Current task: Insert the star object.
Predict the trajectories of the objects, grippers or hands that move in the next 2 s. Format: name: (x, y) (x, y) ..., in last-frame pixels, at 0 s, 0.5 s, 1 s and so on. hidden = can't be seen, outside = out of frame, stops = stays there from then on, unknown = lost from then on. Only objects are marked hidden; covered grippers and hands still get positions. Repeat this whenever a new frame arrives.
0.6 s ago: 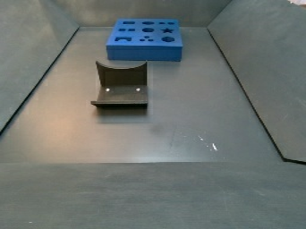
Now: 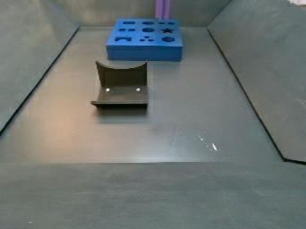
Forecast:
purple star peg: (163, 9) (167, 12) (168, 14) (169, 15) (170, 16)

